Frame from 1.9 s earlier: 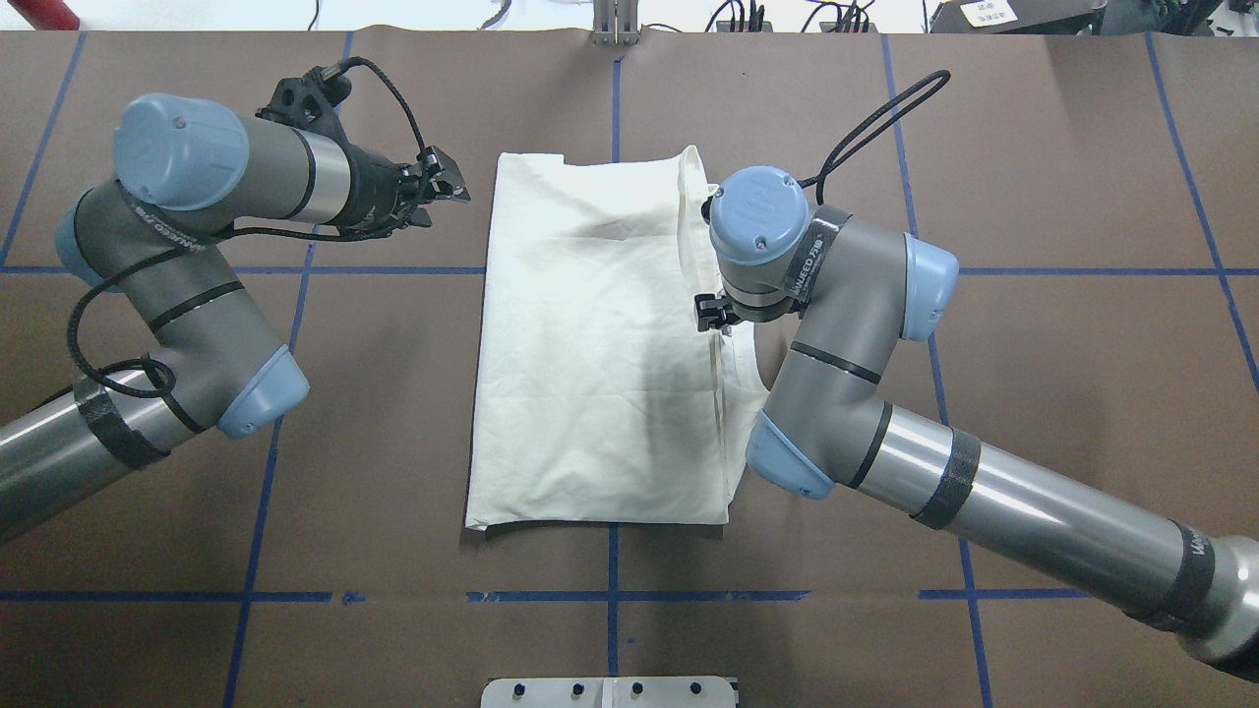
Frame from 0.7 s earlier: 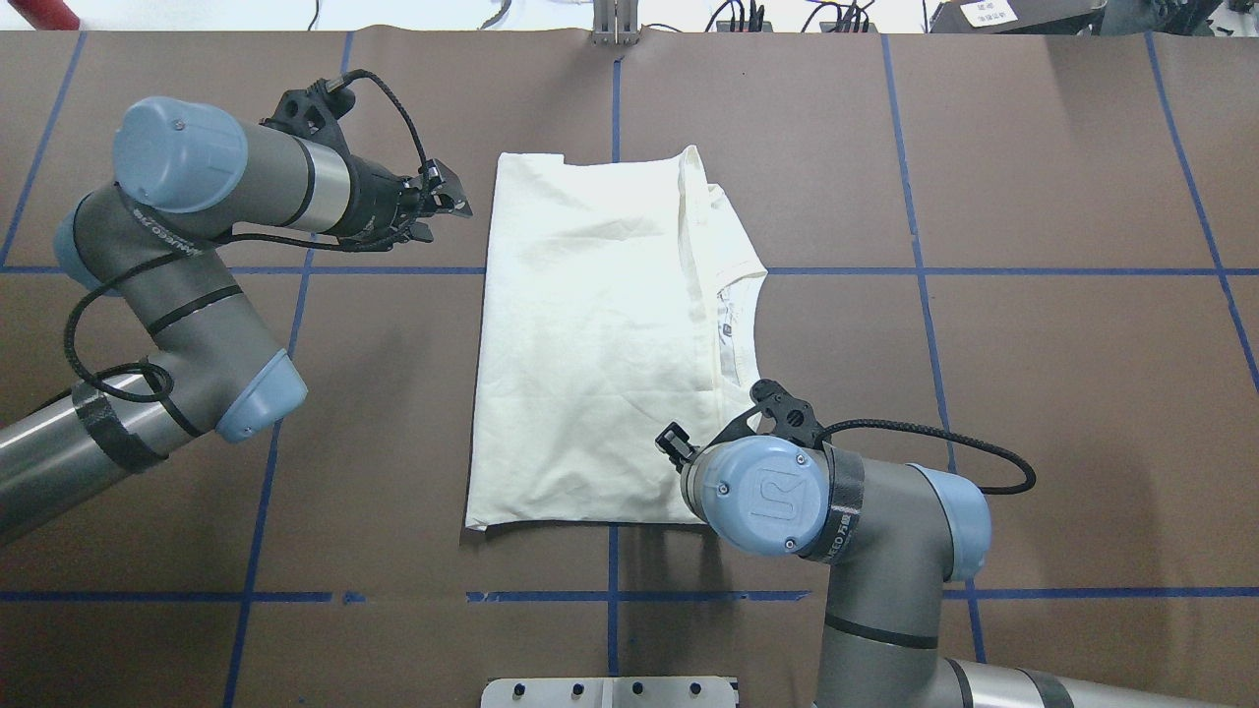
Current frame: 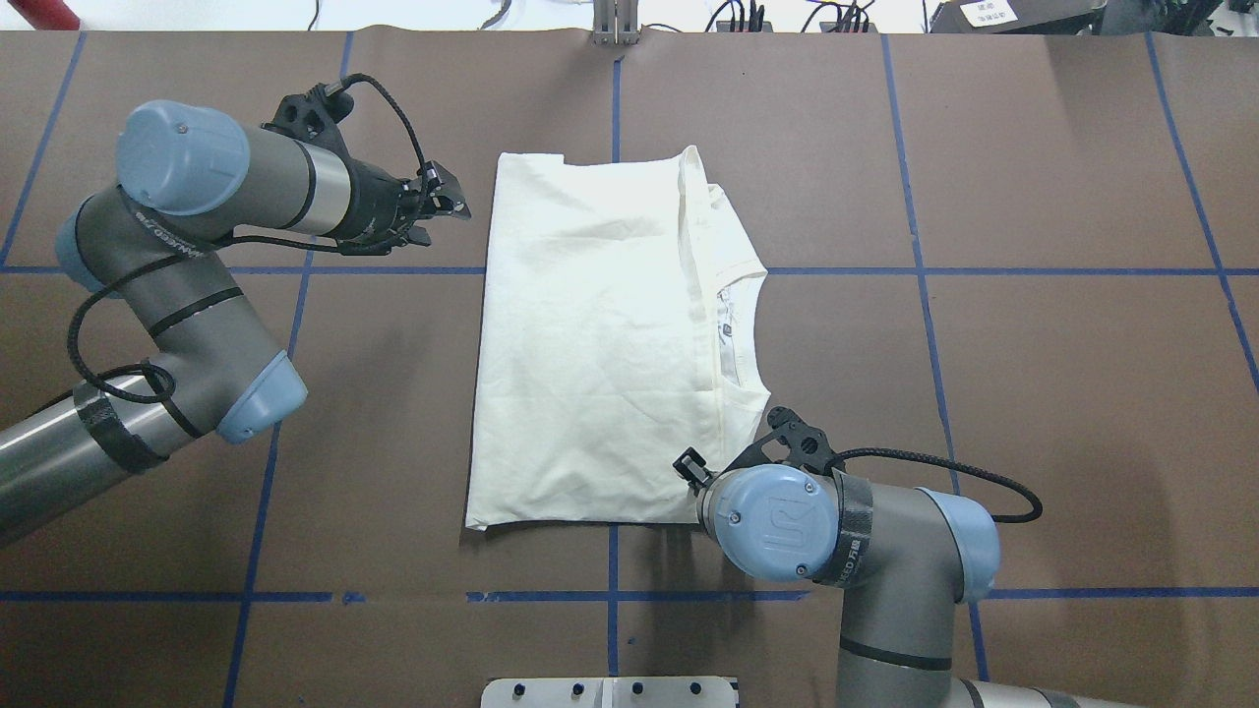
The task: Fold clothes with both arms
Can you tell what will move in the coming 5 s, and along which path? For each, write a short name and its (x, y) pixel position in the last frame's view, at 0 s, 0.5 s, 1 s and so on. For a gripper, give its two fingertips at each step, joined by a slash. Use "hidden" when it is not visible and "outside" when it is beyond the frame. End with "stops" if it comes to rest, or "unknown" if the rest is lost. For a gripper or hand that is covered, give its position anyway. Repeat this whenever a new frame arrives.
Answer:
cream white T-shirt: (606, 340) (608, 342) (613, 349) (618, 354) (618, 354) (618, 354) (618, 354) (618, 354) (614, 408) (613, 441) (619, 390)
robot's left gripper: (431, 236)/(467, 213) (431, 236)/(468, 211) (435, 240)/(474, 213) (445, 371)/(483, 340) (460, 502)/(496, 473) (473, 534)/(504, 510) (482, 544)/(511, 522) (499, 537)/(503, 534) (478, 557)/(480, 555) (480, 610)/(482, 607) (520, 397)/(523, 395)
robot's right gripper: (699, 482)/(737, 521) (711, 497)/(732, 519) (721, 507)/(722, 509) (737, 510)/(738, 512) (737, 512)/(739, 514) (737, 513)/(738, 515) (737, 513)/(738, 515) (737, 513)/(738, 515) (717, 565)/(718, 566) (736, 601)/(738, 603) (730, 449)/(732, 451)

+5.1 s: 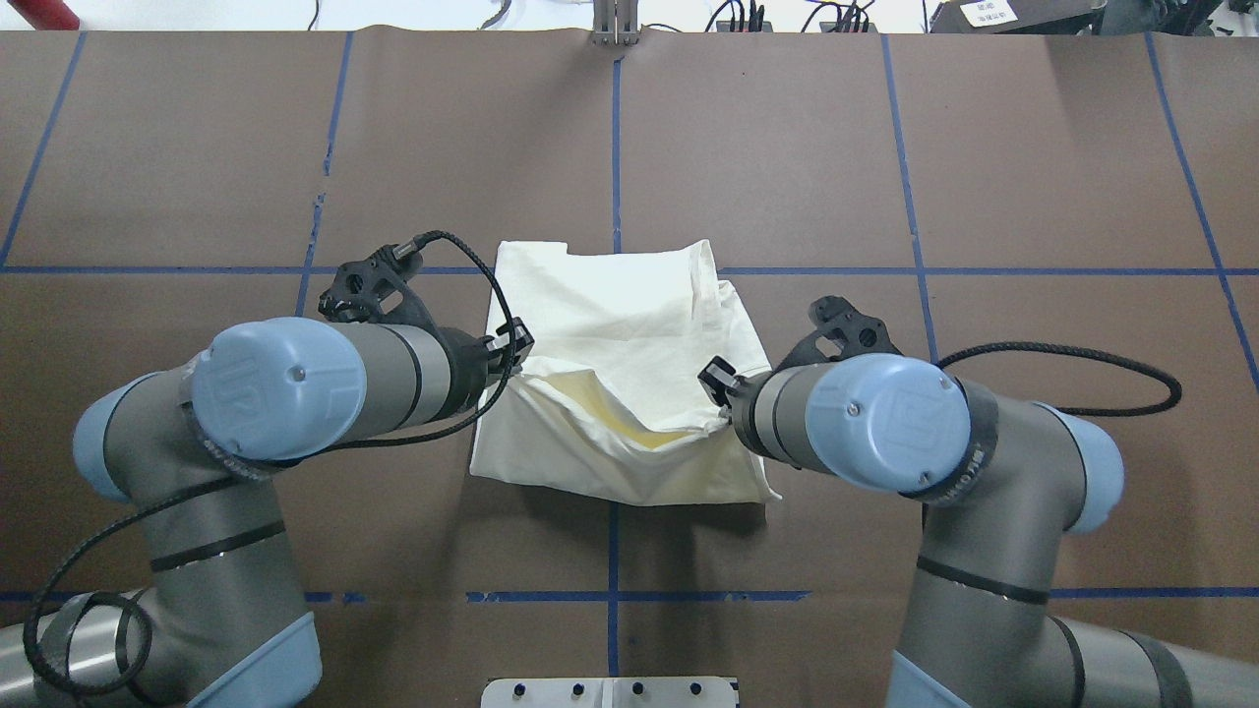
cream white T-shirt: (620, 378) (624, 357) (624, 337) (622, 321) stops
robot's left gripper: (513, 370)/(516, 368) (513, 297)/(515, 295) (517, 252)/(520, 250) (514, 229)/(517, 227) (484, 230)/(503, 220) (482, 265)/(482, 265) (506, 313)/(506, 313) (490, 399)/(490, 399) (478, 402)/(478, 402) (493, 314)/(493, 314) (506, 265)/(517, 261)
robot's right gripper: (728, 419)/(730, 420) (724, 338)/(725, 339) (717, 291)/(719, 293) (724, 264)/(726, 265) (725, 263)/(727, 264) (723, 261)/(724, 262) (722, 260)/(723, 261) stops

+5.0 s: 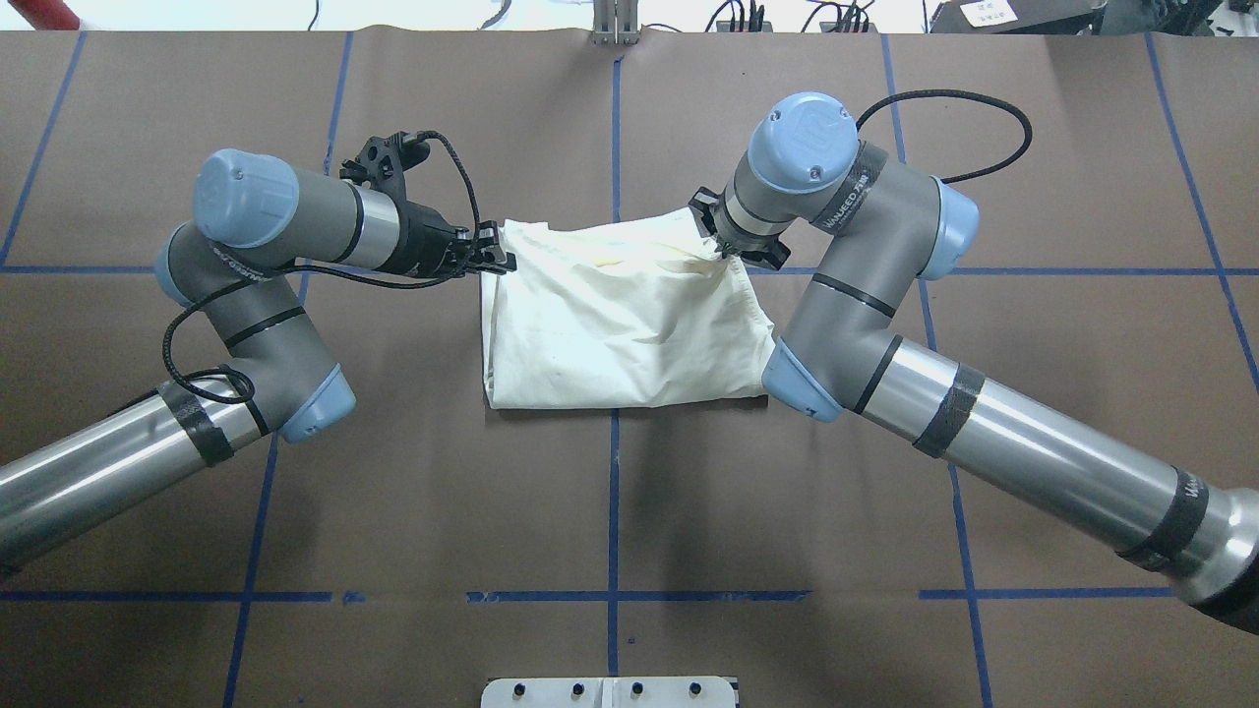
cream white T-shirt: (620, 315) (620, 315) (620, 315) (620, 315) (619, 312) (612, 297) (606, 296) (600, 293) stops
robot's left gripper: (507, 266)/(516, 263) (504, 247)/(518, 242) (500, 241)/(515, 235) (508, 234)/(523, 228) (515, 226)/(517, 225) (491, 204)/(493, 203) (476, 209)/(478, 209) (471, 214)/(473, 213) (449, 202)/(482, 189) (453, 184)/(481, 172) (455, 184)/(479, 174)
robot's right gripper: (722, 250)/(724, 251) (723, 250)/(724, 251) (722, 250)/(724, 251) (722, 250)/(723, 251) (722, 248)/(723, 250) (714, 230)/(716, 232) (697, 225)/(698, 226) (696, 226)/(699, 228) (675, 198)/(718, 221) (642, 247)/(700, 280) (669, 267)/(677, 271)

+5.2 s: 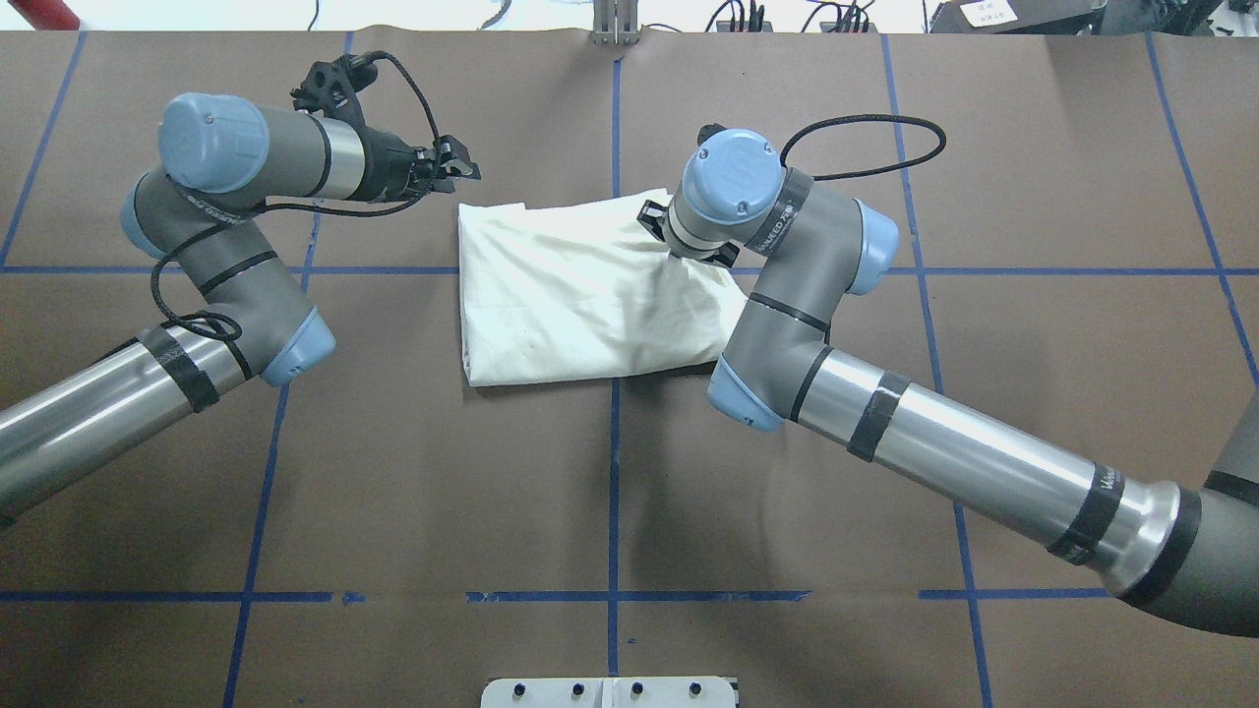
robot's left gripper: (455, 185)/(479, 174) (455, 185)/(479, 174) (380, 189)/(403, 180) (155, 141)/(181, 141) outside outside outside outside outside outside outside
robot's right gripper: (678, 249)/(678, 249) (729, 195)/(729, 195) (894, 156)/(894, 156) (1158, 136)/(1158, 136) outside outside outside outside outside stops

